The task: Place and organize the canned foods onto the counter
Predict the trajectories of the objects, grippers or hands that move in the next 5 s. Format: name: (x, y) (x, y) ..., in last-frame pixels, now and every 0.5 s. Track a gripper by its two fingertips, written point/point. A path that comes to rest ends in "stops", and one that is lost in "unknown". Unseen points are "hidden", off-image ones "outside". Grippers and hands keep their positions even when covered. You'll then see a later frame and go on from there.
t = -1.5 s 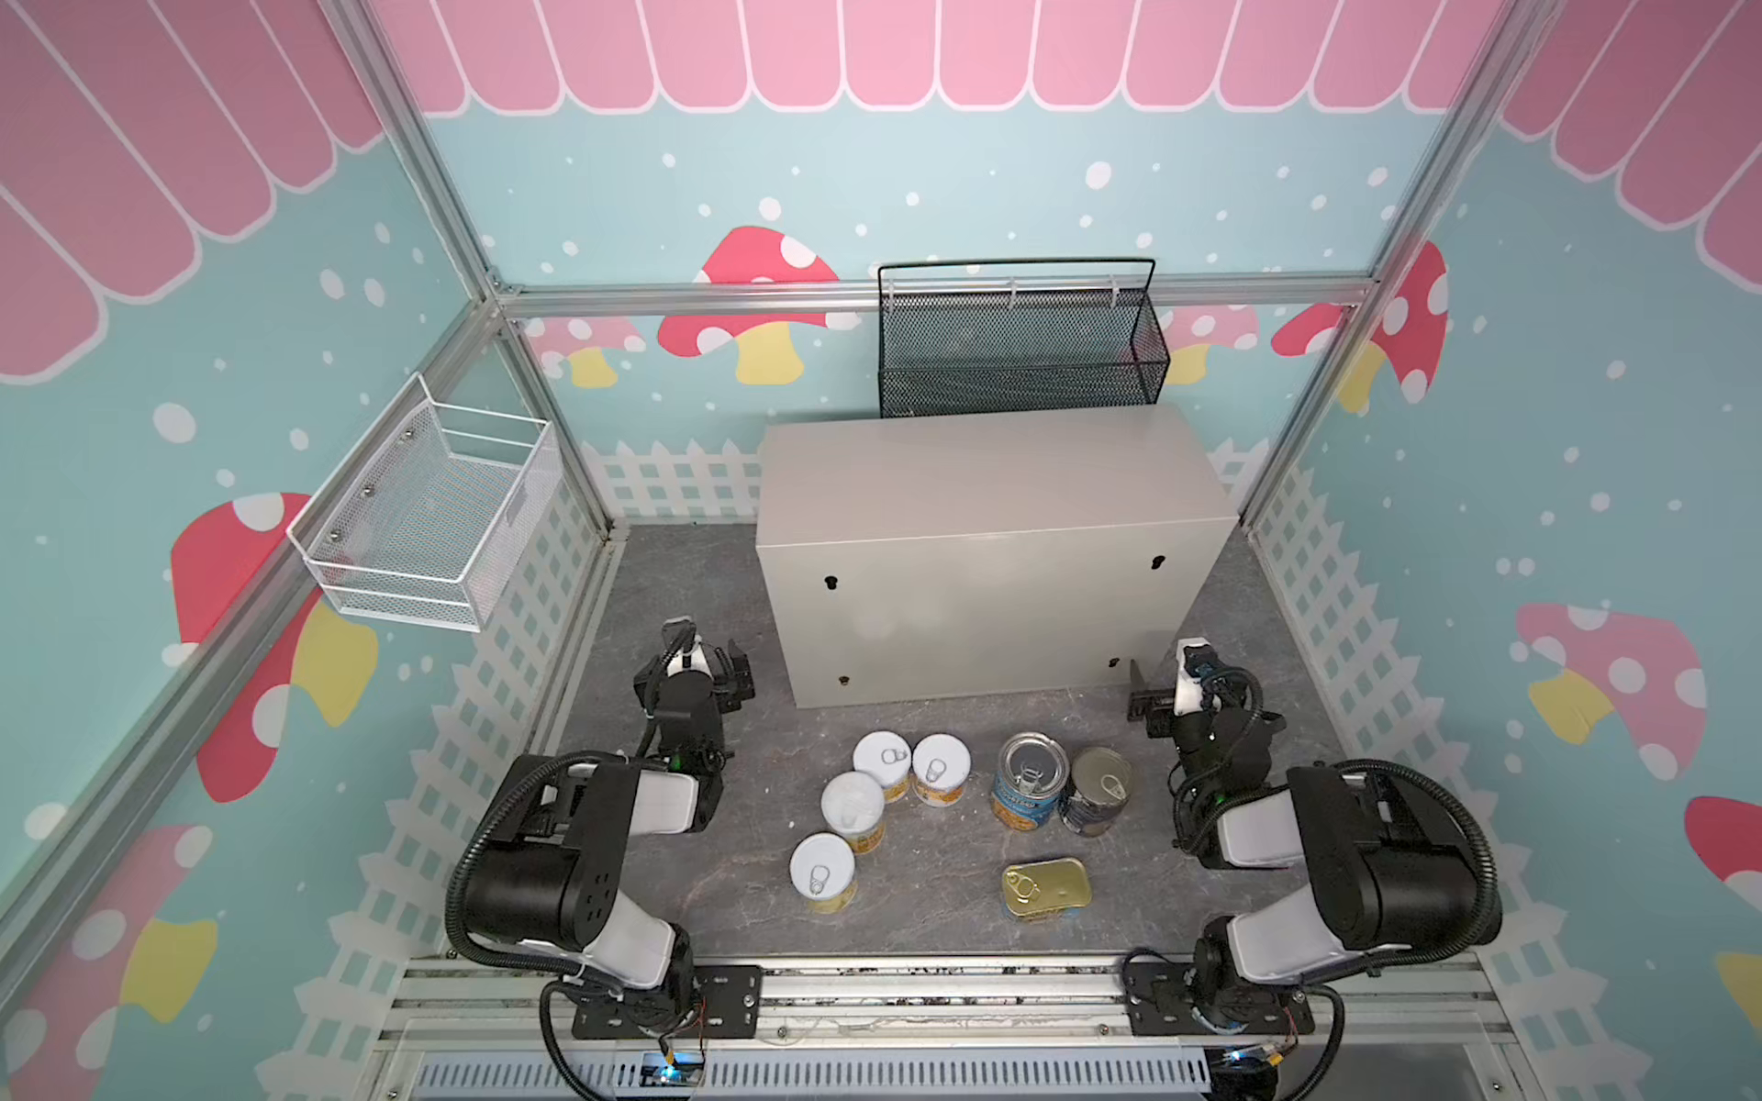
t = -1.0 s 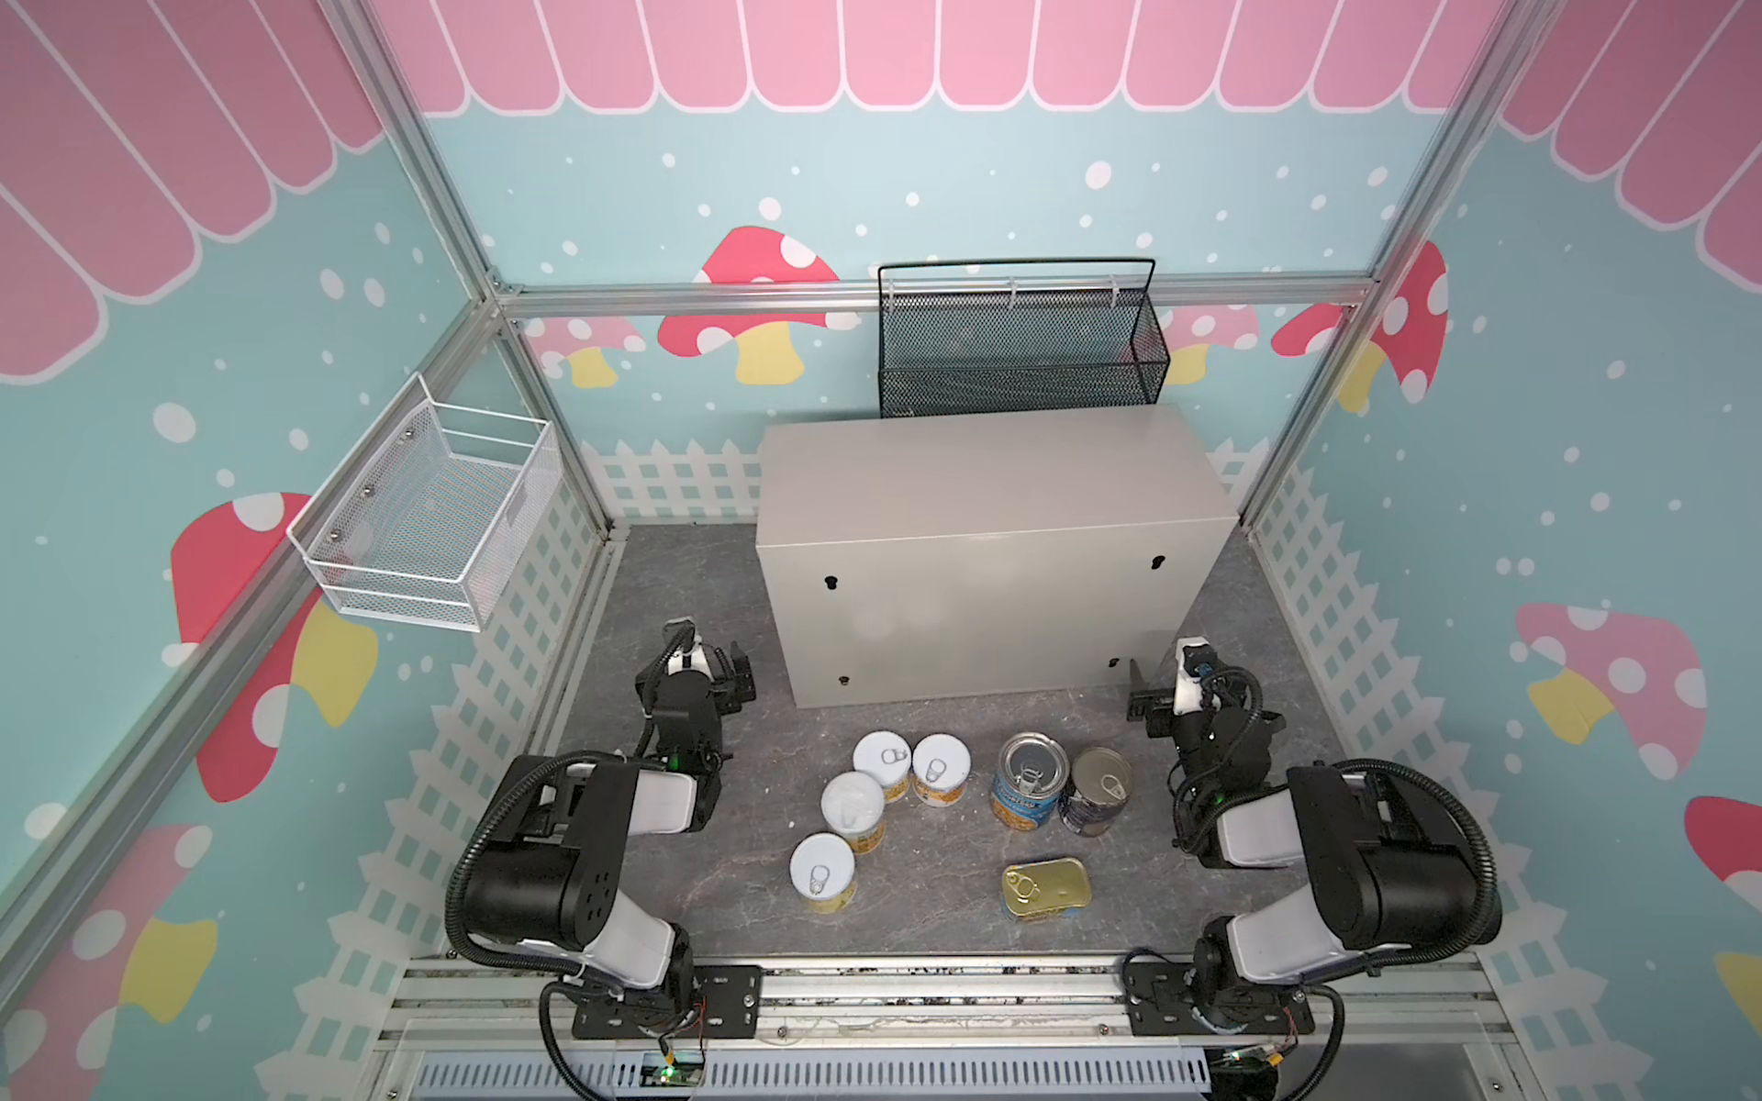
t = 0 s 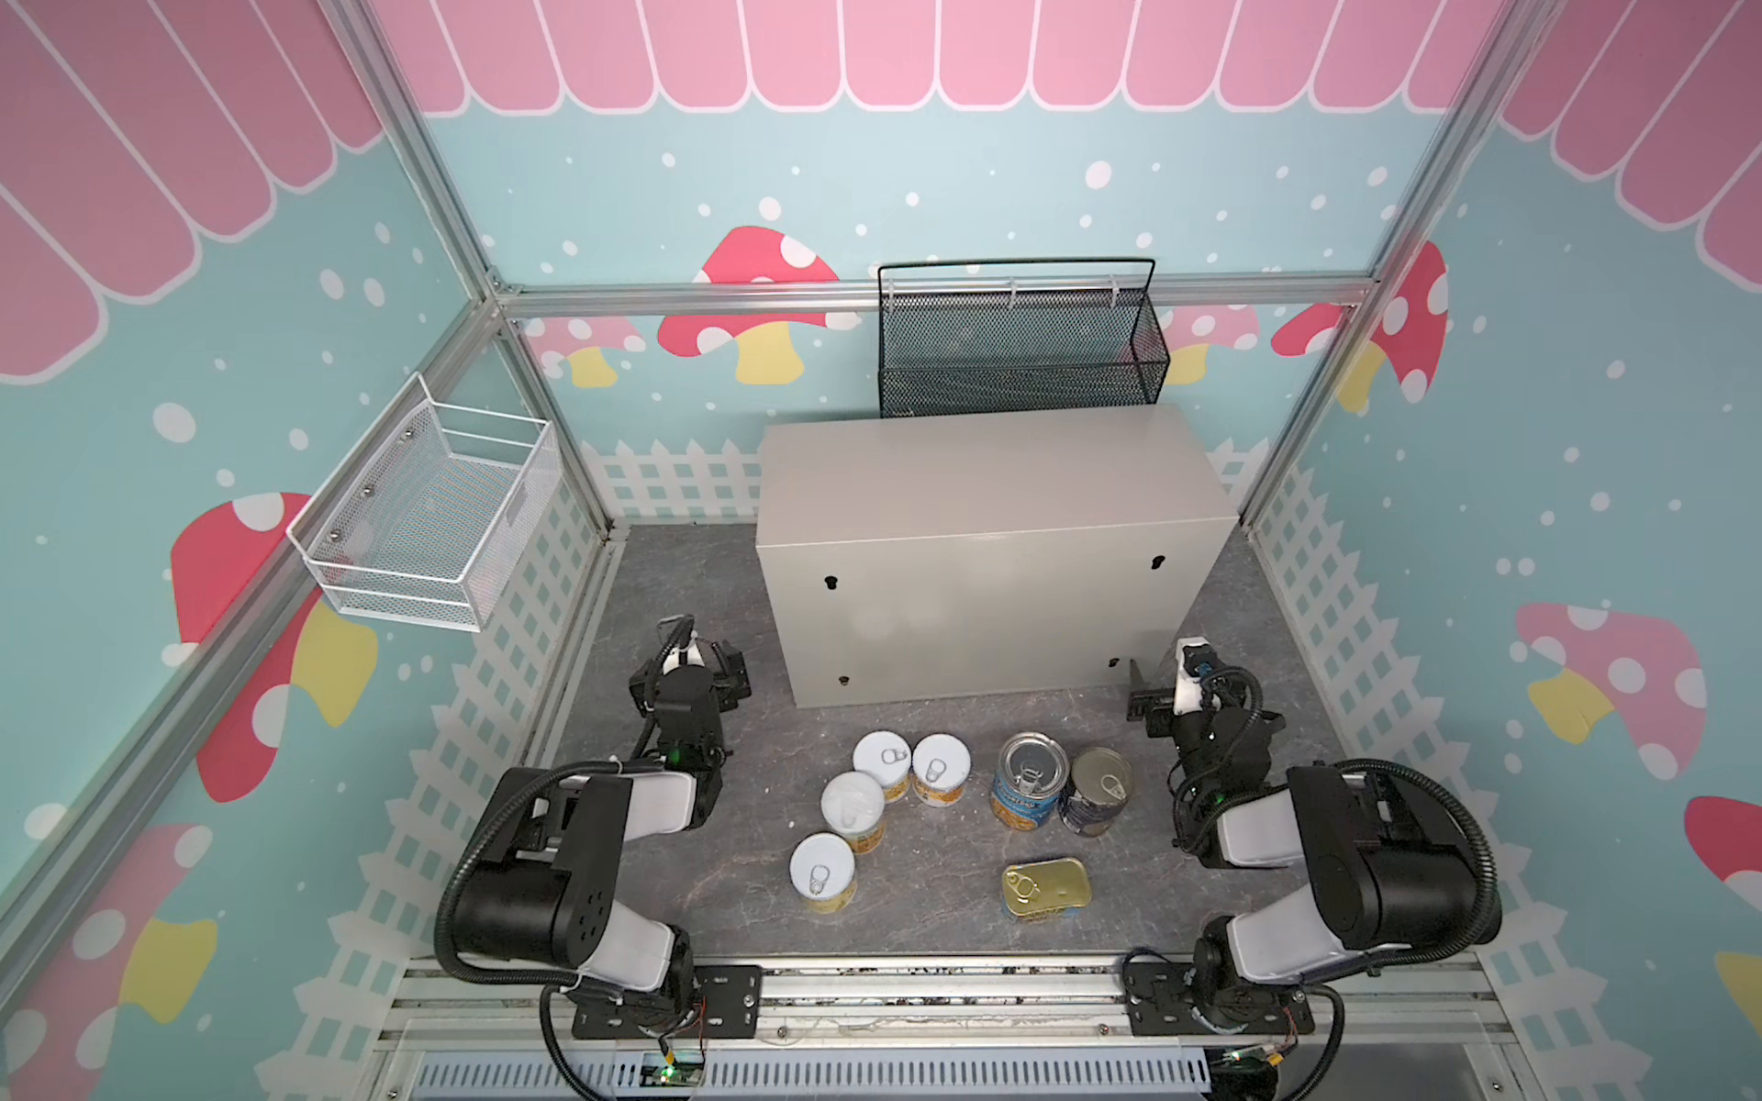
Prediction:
blue-labeled soup can: (1030, 782) (1030, 782) (1030, 782) (1030, 782) (1024, 782) (1024, 782) (1022, 783) (1021, 784) (1020, 786) (1003, 773) (982, 753)
robot's left gripper: (656, 660)/(725, 644) (598, 683)/(660, 635) (622, 728)/(694, 681) (740, 734)/(817, 732) (777, 747)/(849, 762) (778, 745)/(850, 761) (795, 729)/(866, 744) (798, 718)/(870, 732) (801, 714)/(873, 728) (803, 710)/(874, 725) (859, 712)/(924, 754)
robot's right gripper: (1133, 662)/(1206, 655) (1134, 659)/(1206, 653) (1176, 629)/(1251, 649) (1090, 696)/(1162, 694) (991, 768)/(1045, 727) (995, 769)/(1059, 740) (996, 775)/(1061, 746) (992, 780)/(1055, 749) (999, 789)/(1059, 756) (999, 796)/(1052, 762) (975, 764)/(1020, 718)

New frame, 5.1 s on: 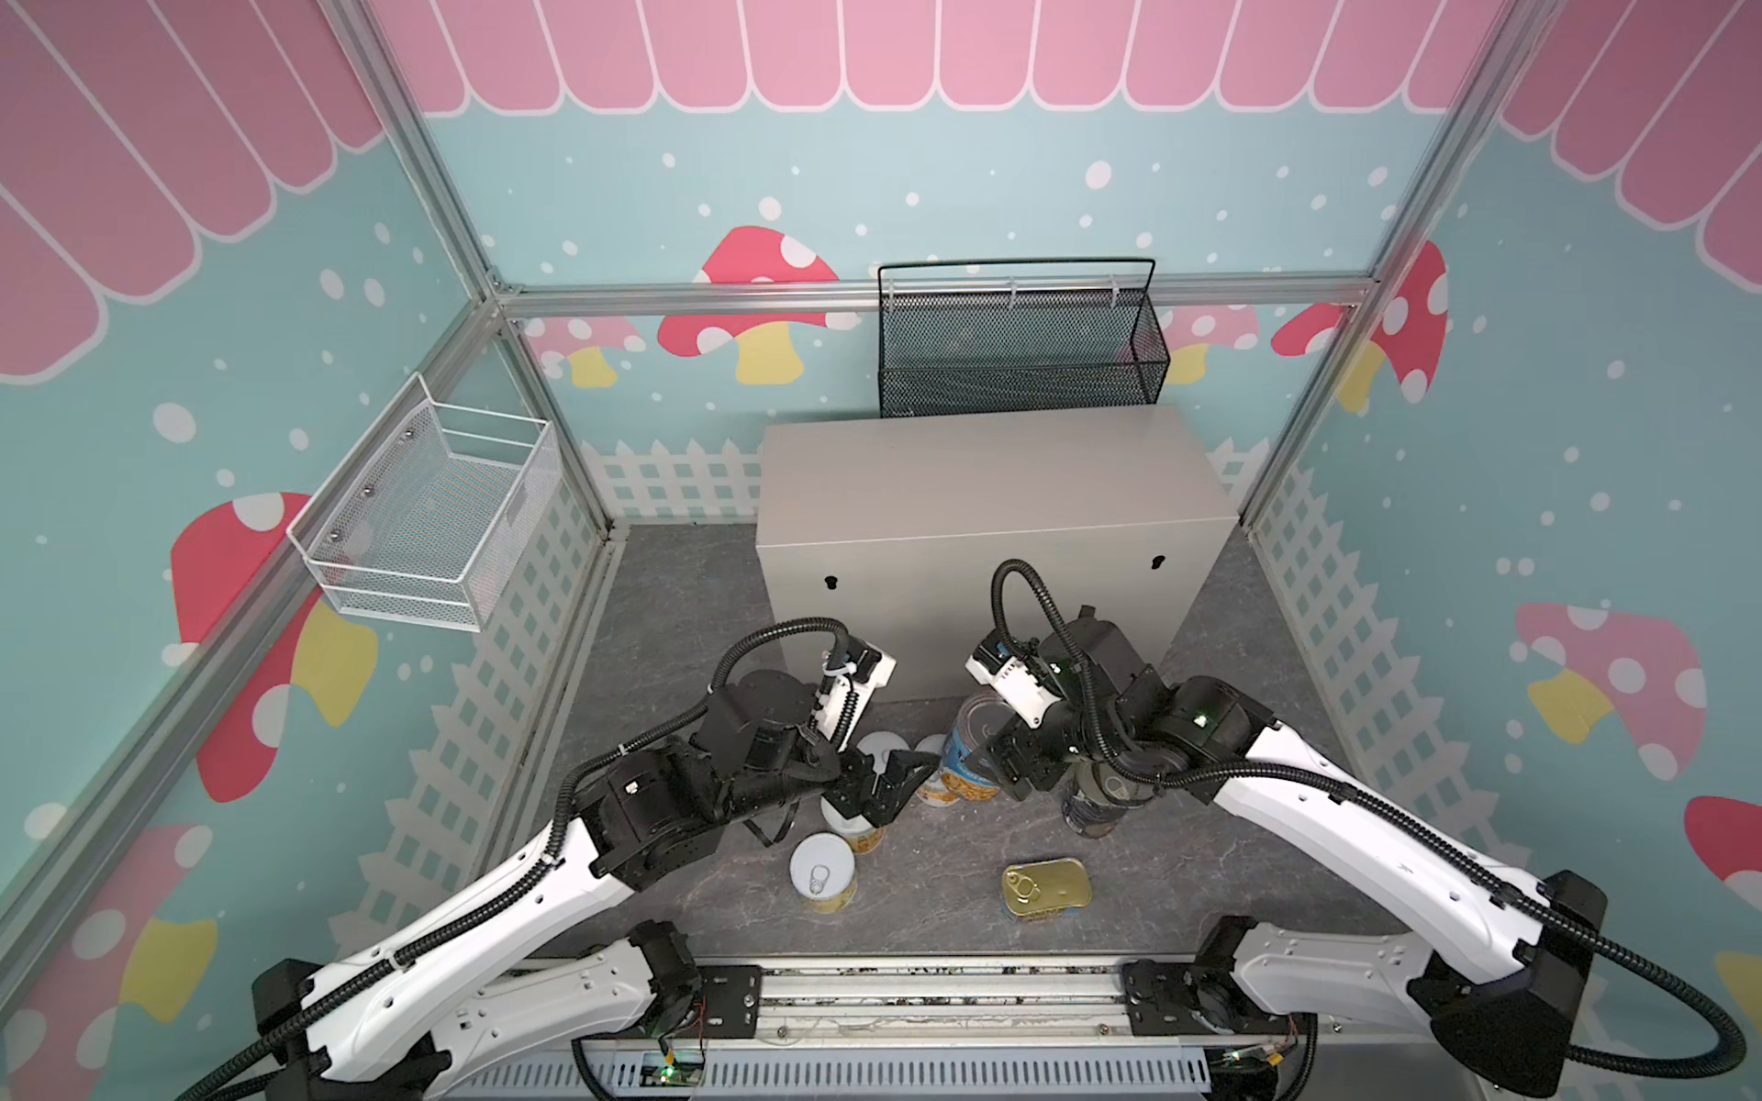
blue-labeled soup can: (977, 749) (979, 750) (980, 751) (980, 751) (976, 749) (969, 751) (961, 738) (964, 735) (962, 731) (954, 711) (940, 604)
robot's left gripper: (874, 710)/(935, 760) (887, 727)/(933, 804) (938, 736)/(983, 827) (951, 723)/(999, 814) (954, 731)/(994, 807) (944, 736)/(981, 813) (940, 728)/(978, 801) (943, 725)/(981, 798) (944, 719)/(983, 792) (929, 687)/(982, 773) (863, 673)/(923, 758)
robot's right gripper: (970, 761)/(1013, 712) (978, 751)/(1010, 689) (987, 772)/(1006, 702) (987, 774)/(1002, 702) (984, 767)/(1000, 695) (990, 780)/(999, 687) (970, 766)/(977, 673) (959, 766)/(959, 675) (953, 747)/(951, 669) (943, 742)/(949, 673) (909, 609)/(955, 554)

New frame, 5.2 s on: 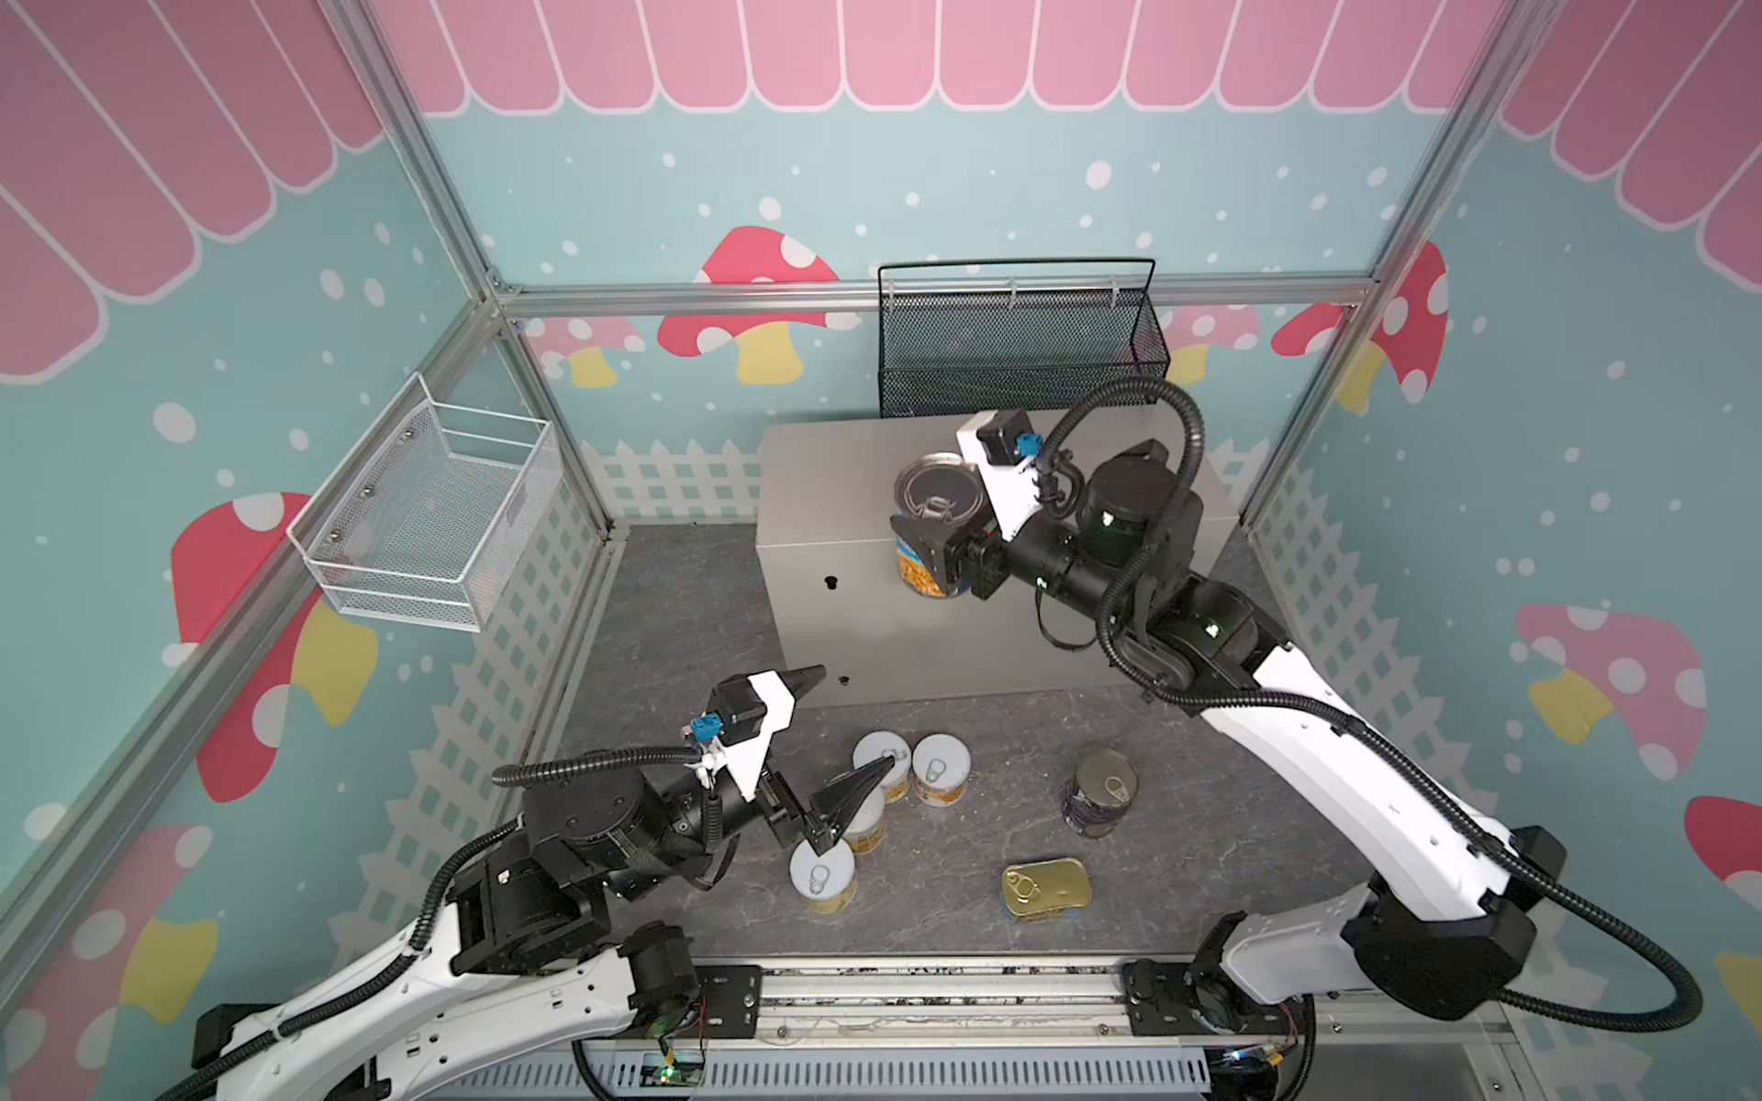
blue-labeled soup can: (936, 526) (1063, 435) (1122, 411) (1147, 395) stops
robot's left gripper: (831, 674)/(894, 759) (845, 673)/(906, 762) (884, 616)/(951, 706) (891, 593)/(959, 678) (879, 596)/(946, 675) (872, 587)/(940, 662) (874, 587)/(940, 663) (876, 590)/(941, 665) (883, 596)/(946, 674) (917, 636)/(971, 717) (923, 664)/(974, 746)
robot's right gripper: (901, 517)/(961, 463) (1030, 400)/(1096, 375) (1095, 379)/(1162, 363) (1120, 357)/(1186, 346) (1124, 350)/(1188, 340) (1122, 350)/(1185, 340) (1122, 351)/(1185, 340) (1139, 327)/(1220, 314) (1191, 418)/(1284, 410) (1153, 592)/(1230, 590) (1070, 707)/(1135, 707)

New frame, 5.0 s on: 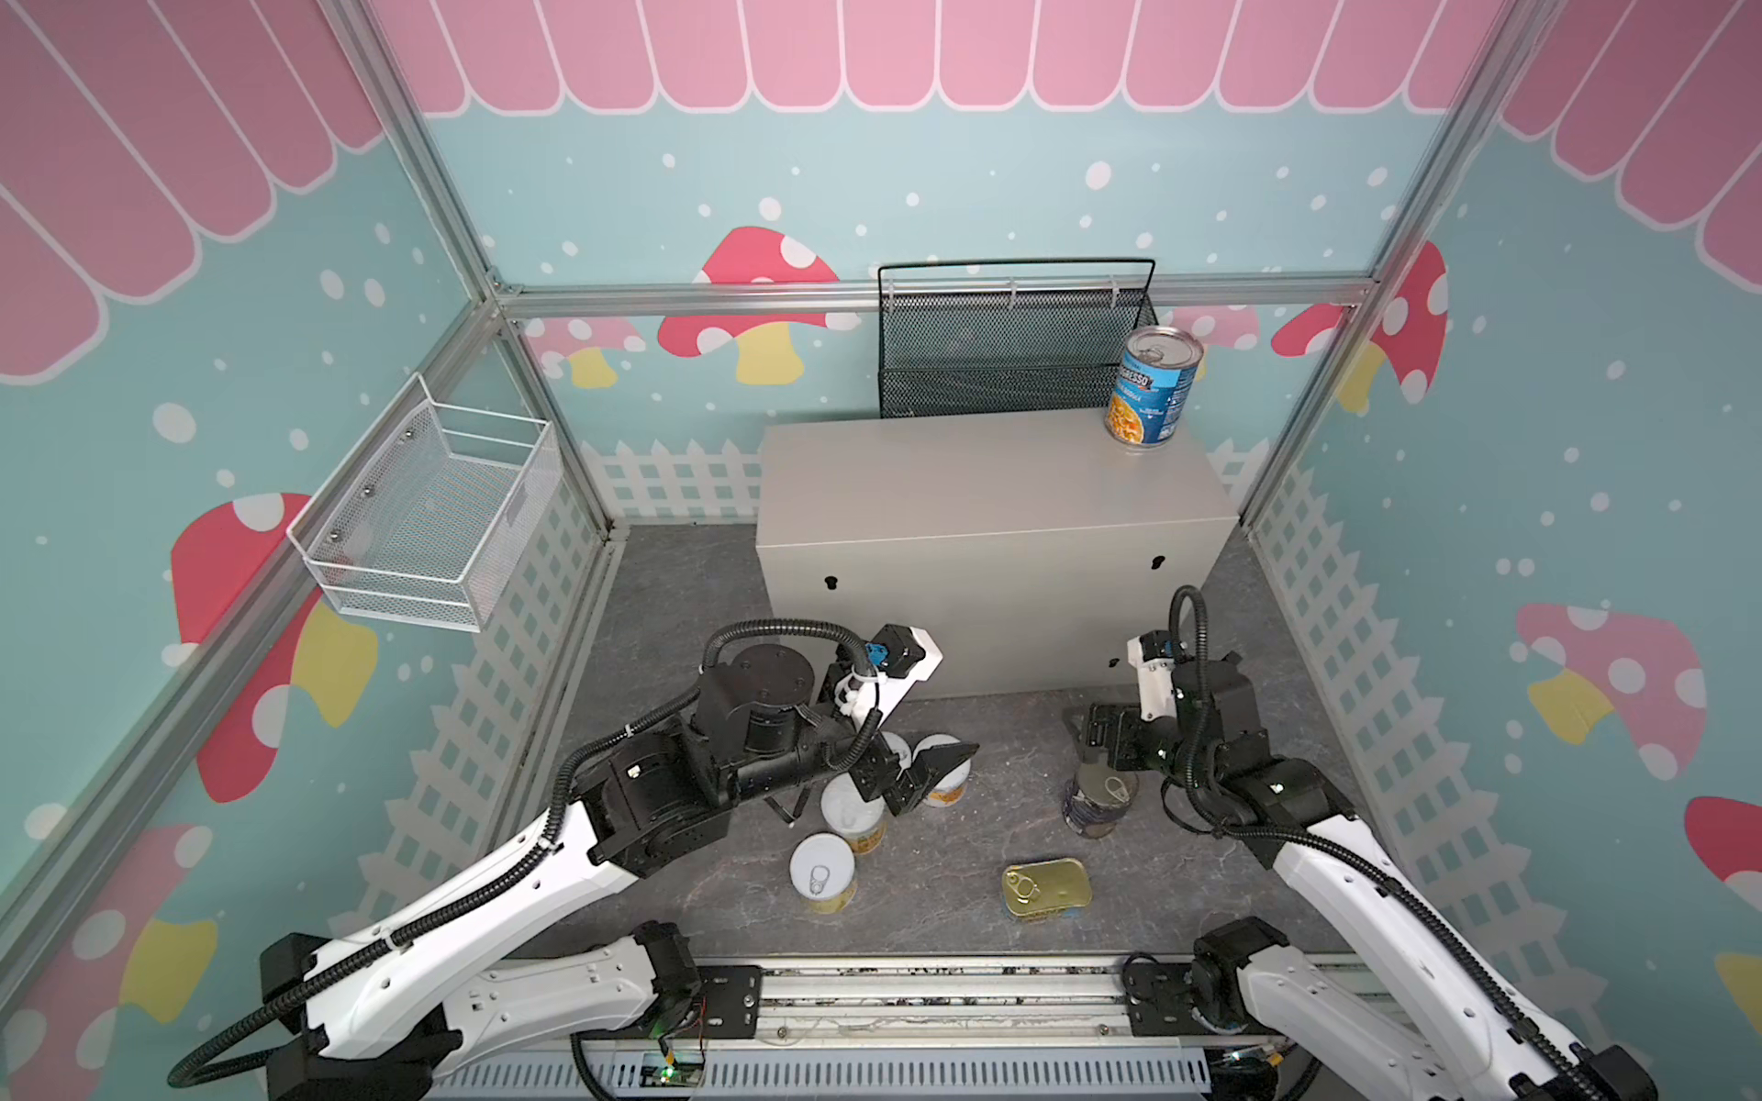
dark navy-labeled can: (1098, 790) (1094, 792) (1076, 797) (1036, 789) (1025, 783) (1029, 784) (1030, 782) (1028, 776) (1030, 749) (1077, 625) (1134, 506)
robot's right gripper: (1066, 713)/(1132, 712) (1060, 752)/(1129, 756) (1039, 787)/(1106, 787) (1001, 787)/(1052, 779) (978, 757)/(1041, 739) (994, 778)/(1058, 760) (1002, 789)/(1060, 770) (1002, 783)/(1048, 765) (999, 759)/(1046, 733) (1033, 642)/(1088, 617) (1100, 484)/(1164, 467)

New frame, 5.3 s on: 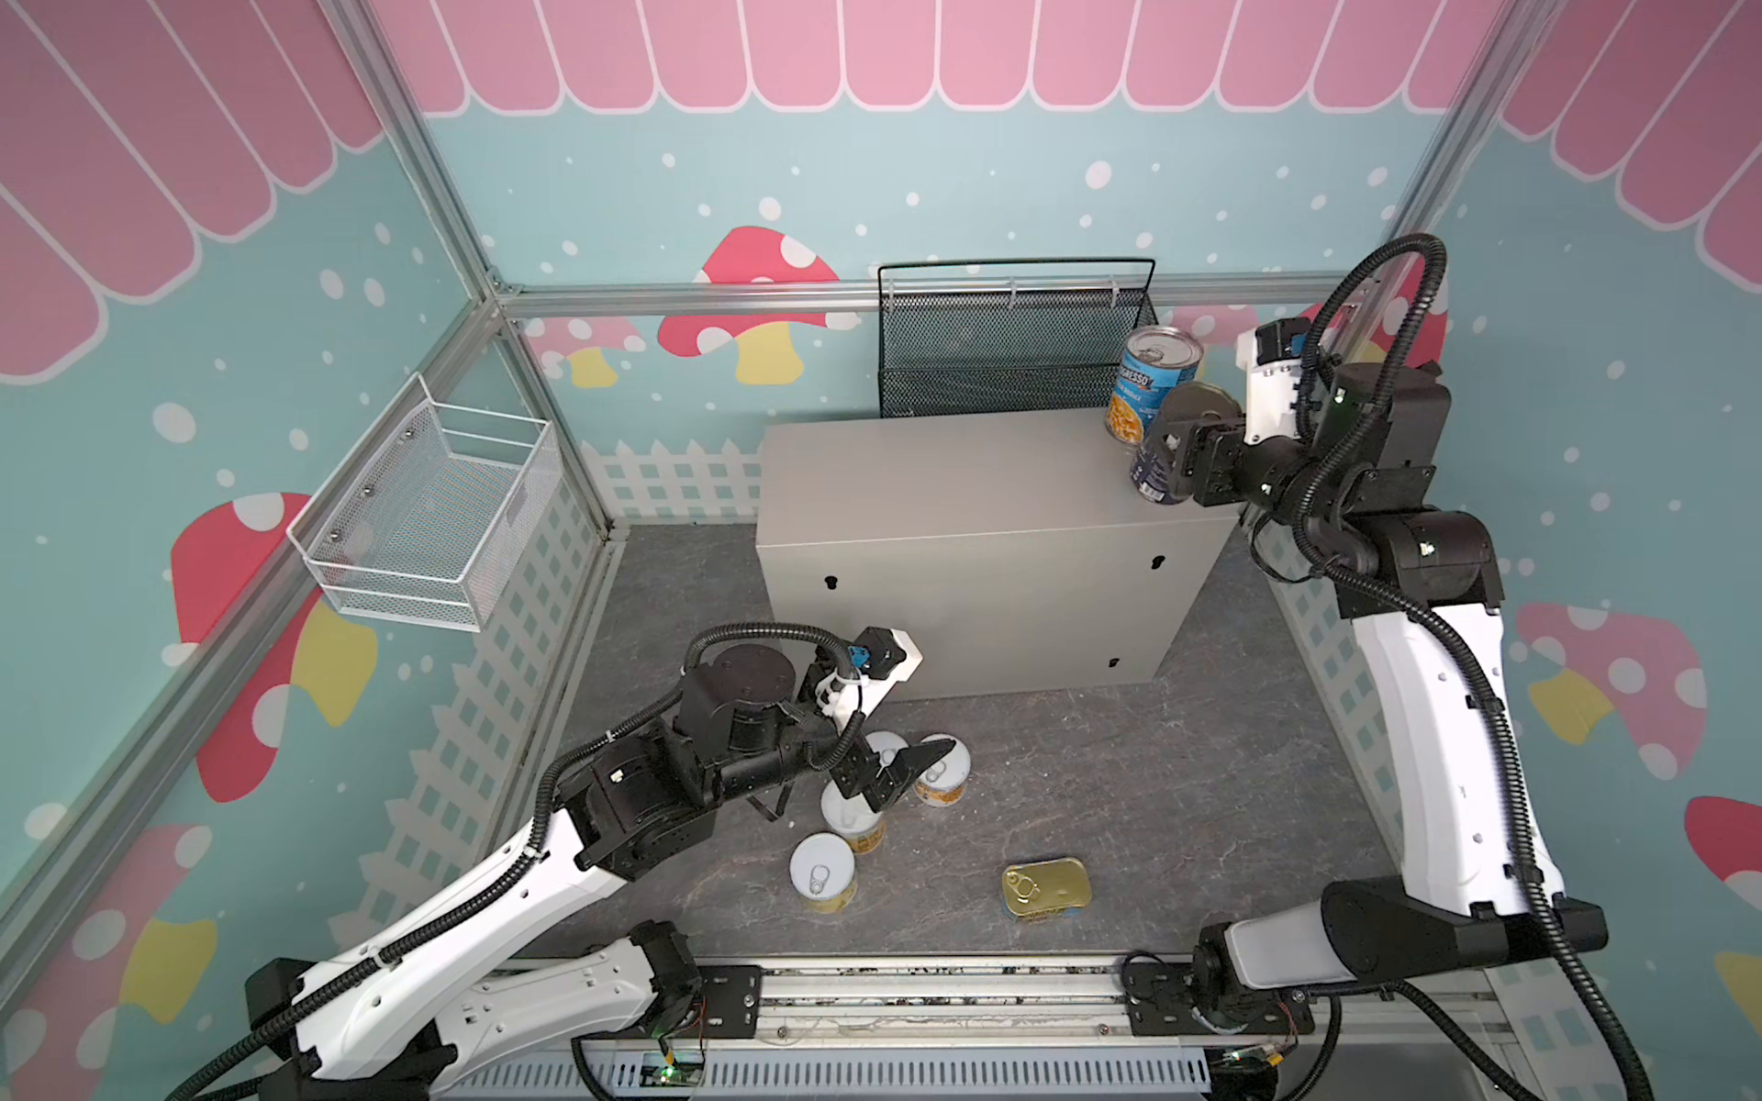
robot's left gripper: (900, 663)/(951, 743) (897, 662)/(949, 742) (896, 661)/(948, 740) (901, 663)/(953, 740) (929, 649)/(980, 726) (967, 611)/(1030, 689) stops
robot's right gripper: (1158, 430)/(1221, 421) (1173, 428)/(1229, 425) (1168, 427)/(1225, 423) (1170, 415)/(1227, 409) (1167, 414)/(1223, 406) (1159, 412)/(1214, 402) (1157, 411)/(1210, 401) (1156, 412)/(1209, 401) (1206, 320)/(1295, 300) (1270, 400)/(1349, 405) (1264, 443)/(1334, 446)

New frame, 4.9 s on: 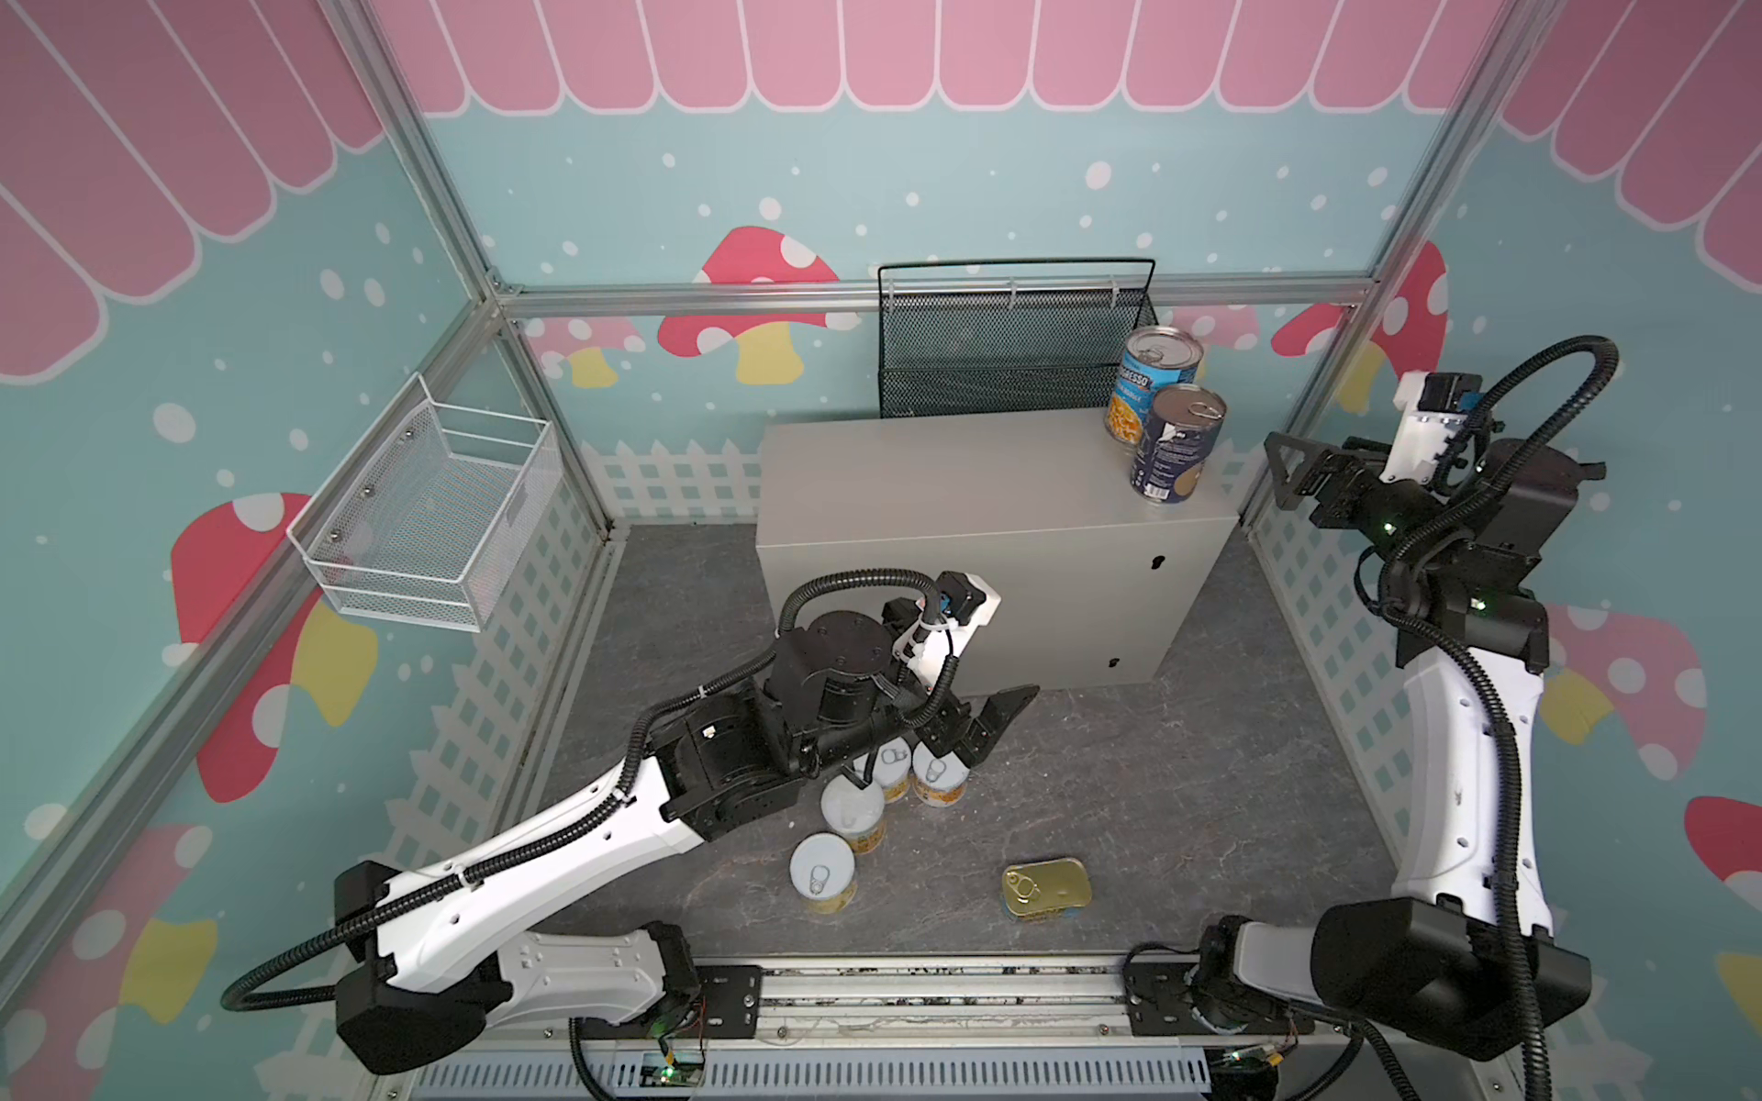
robot's left gripper: (966, 618)/(1034, 689) (962, 619)/(1032, 688) (961, 618)/(1032, 687) (960, 618)/(1031, 687) (960, 619)/(1031, 688) (959, 624)/(1029, 692) (932, 653)/(1000, 720) (836, 708)/(909, 754) (808, 766)/(884, 790) (816, 795)/(886, 814) (824, 799)/(882, 814)
robot's right gripper: (1273, 437)/(1346, 442) (1242, 464)/(1304, 469) (1211, 478)/(1269, 480) (1201, 478)/(1257, 477) (1196, 476)/(1253, 473) (1215, 469)/(1283, 470) (1223, 544)/(1302, 550) (1109, 675)/(1175, 664) (994, 778)/(1044, 741) (977, 796)/(1027, 755) (977, 802)/(1024, 758)

